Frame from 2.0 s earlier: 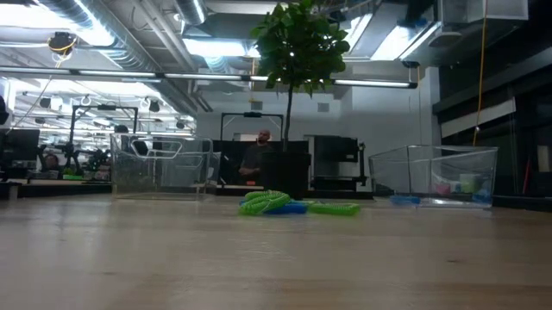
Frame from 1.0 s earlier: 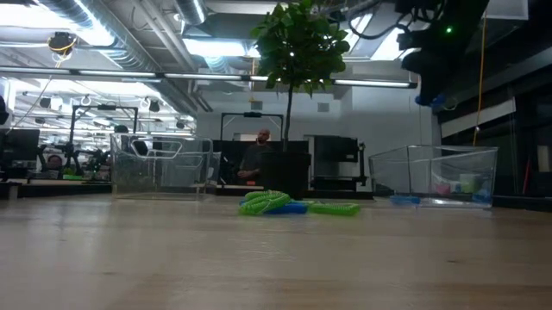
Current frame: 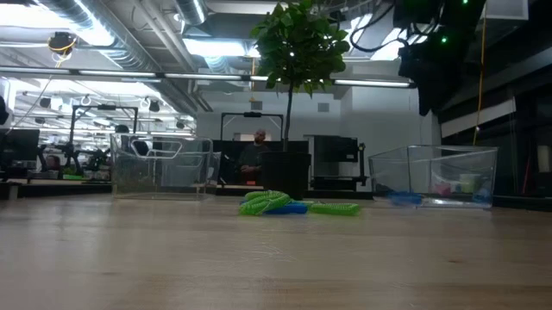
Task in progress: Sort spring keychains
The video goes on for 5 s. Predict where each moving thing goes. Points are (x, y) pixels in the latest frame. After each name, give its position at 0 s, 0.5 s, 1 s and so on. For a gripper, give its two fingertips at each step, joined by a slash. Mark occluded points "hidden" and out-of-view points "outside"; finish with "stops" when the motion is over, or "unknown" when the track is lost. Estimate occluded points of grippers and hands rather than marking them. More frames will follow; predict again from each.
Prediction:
robot's right gripper: (423, 120)/(435, 117) (443, 129)/(455, 126) (464, 133)/(477, 129) (479, 137)/(492, 133) (484, 160)/(504, 158) (478, 173)/(497, 174) (471, 181)/(487, 185) (489, 184)/(506, 187) (491, 184)/(510, 186) (486, 193)/(505, 195) (484, 196)/(503, 197)

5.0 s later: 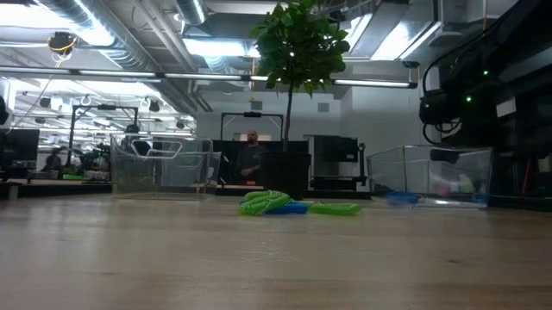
clear plastic bin: (430, 177) (426, 177) (413, 177) (409, 177) (407, 177) (386, 174) (378, 174) stops
blue spring keychain: (401, 196) (398, 195) (385, 195) (380, 195) (378, 195) (358, 195) (351, 194) stops
blue spring keychain: (403, 200) (400, 200) (385, 200) (380, 200) (378, 200) (358, 199) (351, 199) stops
robot's right gripper: (484, 196)/(503, 197) (478, 198)/(497, 199) (454, 197)/(471, 201) (459, 181)/(475, 185) (484, 195)/(504, 196) (458, 198)/(477, 200) (480, 198)/(500, 198) (482, 199)/(501, 201) (485, 208)/(503, 210) (474, 209)/(491, 211) (446, 208)/(464, 210)

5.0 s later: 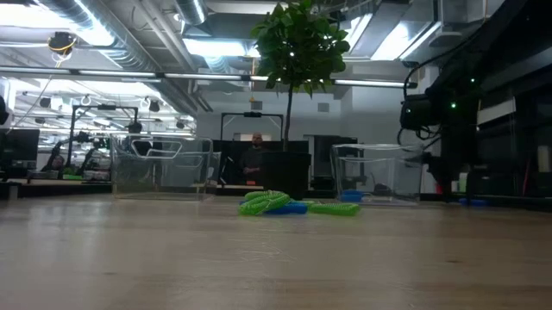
clear plastic bin: (378, 174) (336, 171) stops
blue spring keychain: (351, 194) (329, 194) stops
blue spring keychain: (351, 199) (326, 198) stops
blue spring keychain: (473, 202) (474, 202) (474, 202) (474, 202) (474, 202) (474, 202) (470, 202) (460, 201) (450, 199) (443, 189) (435, 166)
robot's right gripper: (446, 208)/(464, 210) (445, 191)/(461, 189) (466, 191)/(478, 186) (471, 201)/(485, 195) (463, 204)/(478, 198) (461, 215)/(479, 213) (457, 217)/(470, 216) (445, 218)/(448, 218) (441, 208)/(443, 208) (432, 196)/(433, 196) (427, 170)/(428, 171)

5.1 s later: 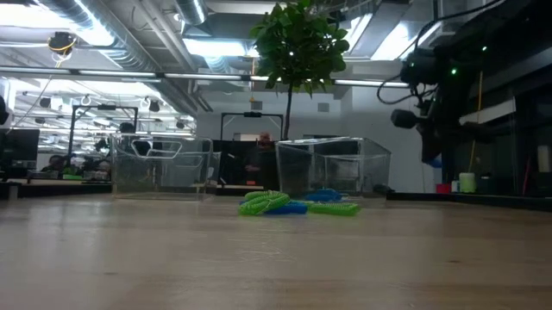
blue spring keychain: (434, 161) (419, 137) (404, 113) (389, 89) (366, 77) (346, 70) (340, 80) (340, 85) (340, 104) (327, 143) (314, 182)
robot's right gripper: (425, 165)/(426, 165) (415, 128)/(416, 129) (408, 107)/(408, 108) (384, 84)/(385, 85) (367, 71)/(368, 72) (339, 61)/(339, 62) (333, 74)/(334, 75) (334, 83)/(335, 84) (337, 92)/(339, 96) (336, 91)/(342, 102) (334, 59)/(334, 77)

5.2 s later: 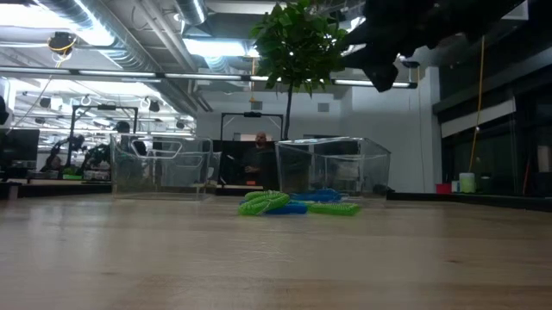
clear plastic bin: (332, 171) (332, 171) (332, 171) (332, 171) (333, 171) (341, 173) (348, 174) (356, 175) stops
blue spring keychain: (325, 194) (325, 194) (325, 194) (325, 194) (326, 194) (334, 194) (341, 194) (347, 194) stops
blue spring keychain: (323, 198) (323, 198) (323, 198) (323, 198) (323, 198) (332, 197) (339, 197) (345, 197) stops
blue spring keychain: (309, 197) (309, 197) (309, 197) (309, 197) (309, 197) (317, 197) (324, 197) (336, 197) stops
robot's right gripper: (340, 48)/(336, 66) (354, 34)/(344, 52) (350, 53)/(339, 68) (308, 113)/(300, 122) (292, 190)/(286, 188) (287, 199)/(286, 196) (294, 202)/(294, 198) (307, 205)/(310, 202) (284, 186)/(282, 181) (285, 194)/(281, 189) (284, 201)/(281, 195)

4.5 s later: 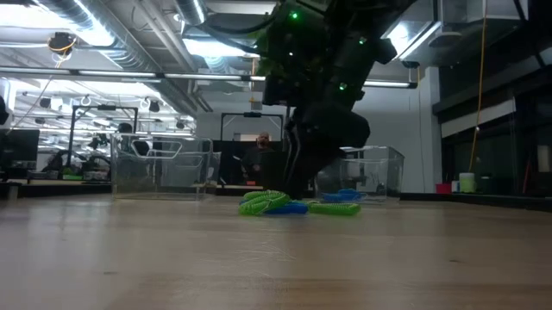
blue spring keychain: (285, 208) (285, 208) (292, 208) (298, 208) (305, 208) (278, 142) (244, 56) (257, 29) (288, 30) (319, 30) (355, 23)
robot's right gripper: (285, 194)/(281, 189) (284, 201)/(281, 195) (285, 216)/(281, 210) (287, 219)/(286, 217) (294, 214)/(294, 214) (272, 152)/(272, 152) (237, 58)/(237, 59) (255, 45)/(255, 46) (277, 54)/(277, 55) (307, 43)/(307, 44) (358, 39)/(358, 41)

